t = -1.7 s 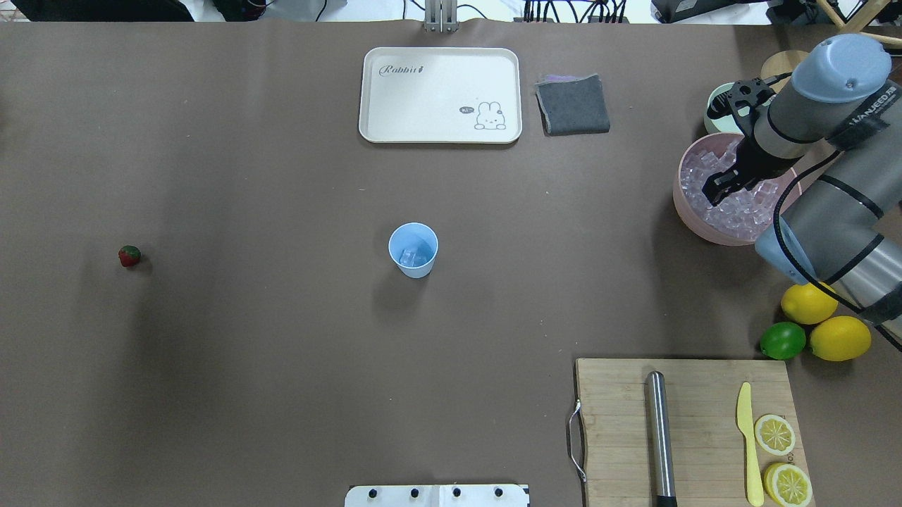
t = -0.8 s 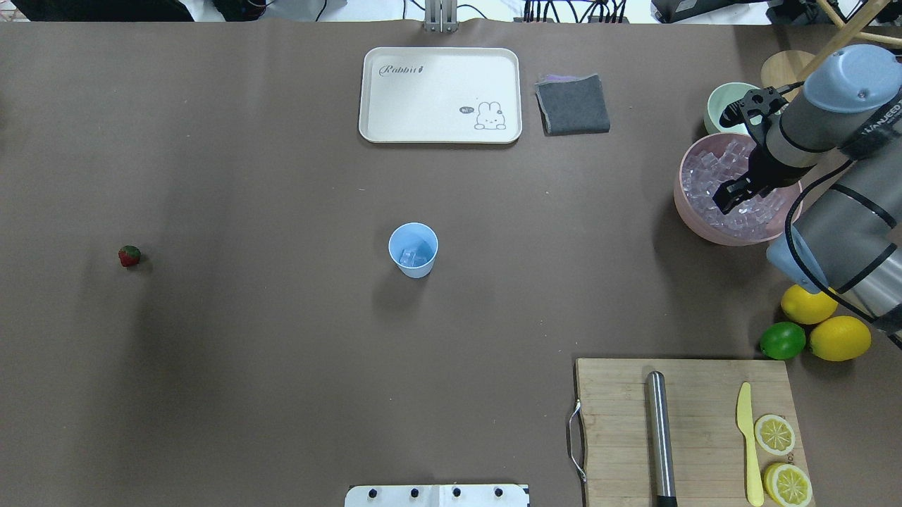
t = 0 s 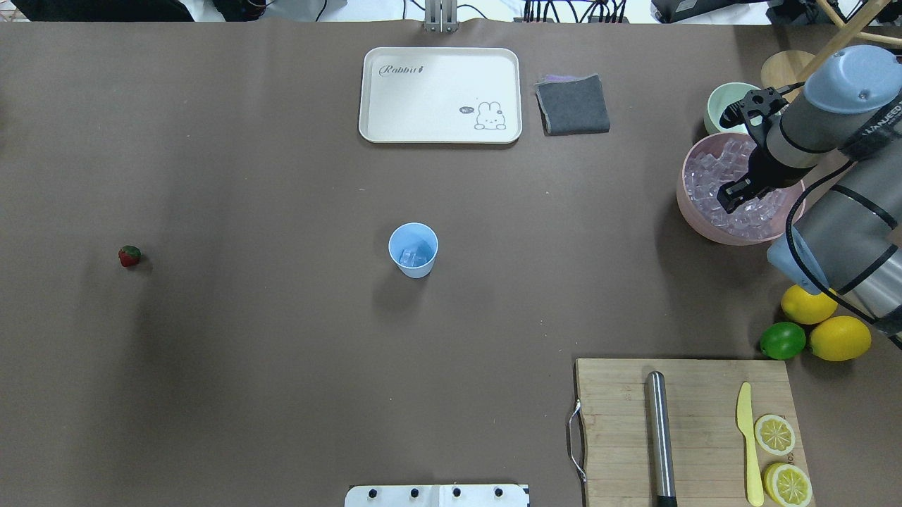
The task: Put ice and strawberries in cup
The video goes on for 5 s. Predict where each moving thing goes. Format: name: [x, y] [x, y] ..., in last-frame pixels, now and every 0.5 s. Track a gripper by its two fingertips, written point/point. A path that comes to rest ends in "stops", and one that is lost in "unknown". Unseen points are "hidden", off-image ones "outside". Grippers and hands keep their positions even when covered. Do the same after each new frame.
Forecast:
clear ice cube: [730, 208] [729, 208] [727, 205] [727, 200] [730, 198] [724, 176] [665, 146] [554, 163] [456, 203] [416, 222] [413, 223]
robot's right gripper: [726, 209]/[756, 195] [729, 207]/[751, 197] [726, 204]/[747, 194] [727, 199]/[739, 194] [730, 198]/[742, 193] [725, 177]/[737, 171] [664, 134]/[677, 130] [544, 150]/[559, 148] [436, 209]/[452, 209] [404, 221]/[419, 221] [406, 215]/[421, 215]

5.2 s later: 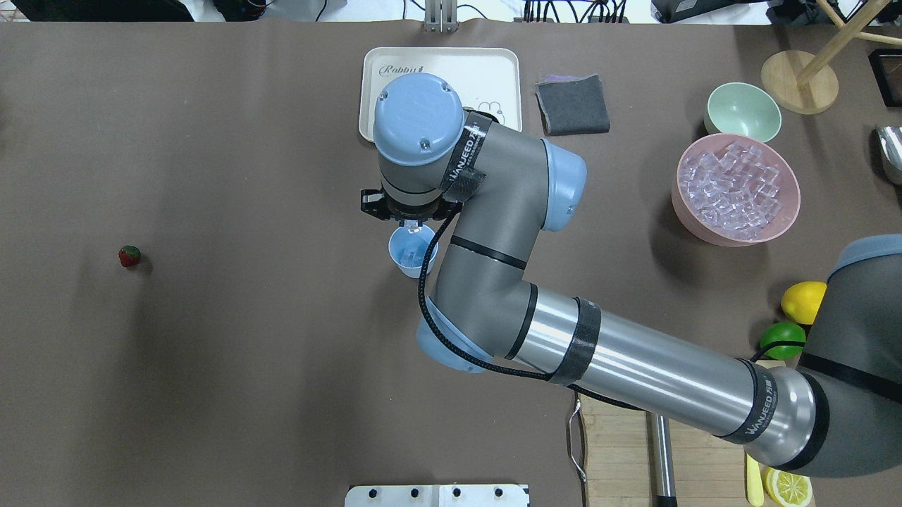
clear ice cube: [411, 225] [414, 241] [416, 255] stops
robot's left gripper: outside outside outside outside outside/[20, 151] [32, 164]/[79, 169] [82, 185]/[129, 194] [100, 210]/[145, 219] [111, 234]/[155, 245] [109, 242]/[152, 253] [112, 247]/[149, 256]
robot's right gripper: [405, 221]/[419, 221] [407, 239]/[421, 238] [398, 233]/[434, 232] [430, 160]/[488, 161] [580, 84]/[635, 81] [735, 75]/[787, 69] [816, 115]/[868, 106] [833, 139]/[885, 128] [828, 138]/[880, 127] [819, 140]/[871, 128] [819, 143]/[871, 132]

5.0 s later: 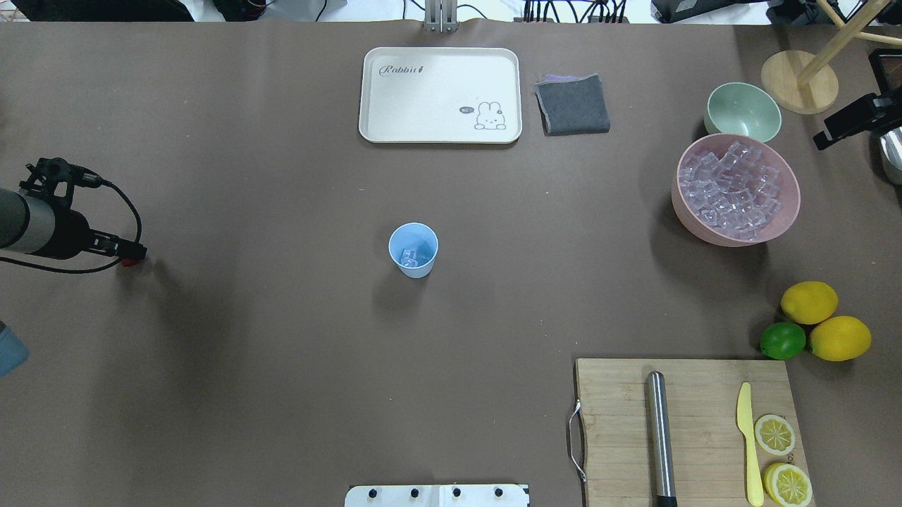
red strawberry: [130, 256] [130, 253] [130, 250] [173, 195] [299, 194] [385, 243] [410, 254] [414, 252] stops
robot's left gripper: [112, 247]/[149, 256] [127, 250]/[142, 254] [130, 247]/[146, 250] [175, 193]/[193, 195] [291, 185]/[311, 187] [383, 242]/[402, 244] [406, 252]/[425, 255] [403, 240]/[421, 243] [405, 240]/[424, 243] [389, 230]/[443, 238] [314, 182]/[369, 186]

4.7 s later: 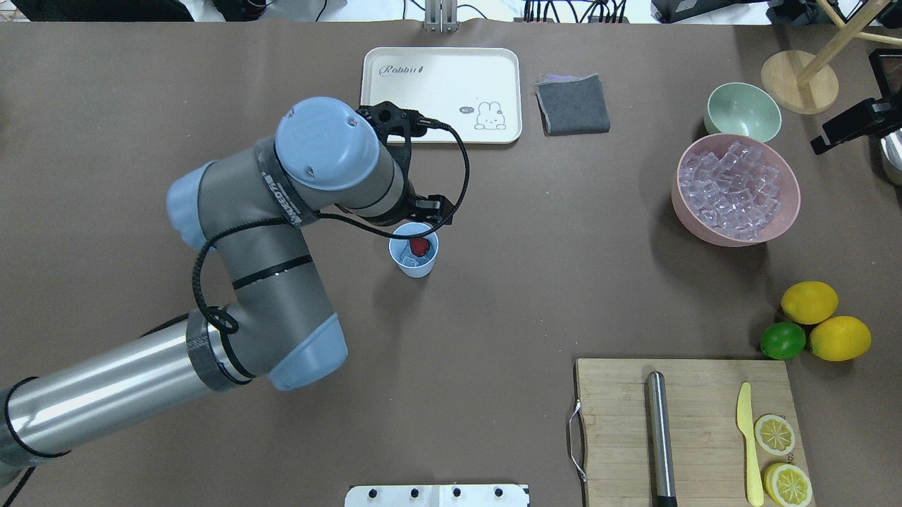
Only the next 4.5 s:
robot's left gripper: [377, 215]/[432, 222] [266, 160]/[321, 166] [86, 97]/[142, 110] outside outside outside outside outside outside outside
robot's right gripper: [816, 148]/[868, 135] [814, 146]/[866, 134] [810, 143]/[862, 130] [807, 140]/[858, 128] [799, 118]/[852, 107] [819, 108]/[874, 98] [828, 108]/[883, 98] [825, 102]/[881, 89] [813, 96]/[869, 81] [803, 81]/[860, 68]

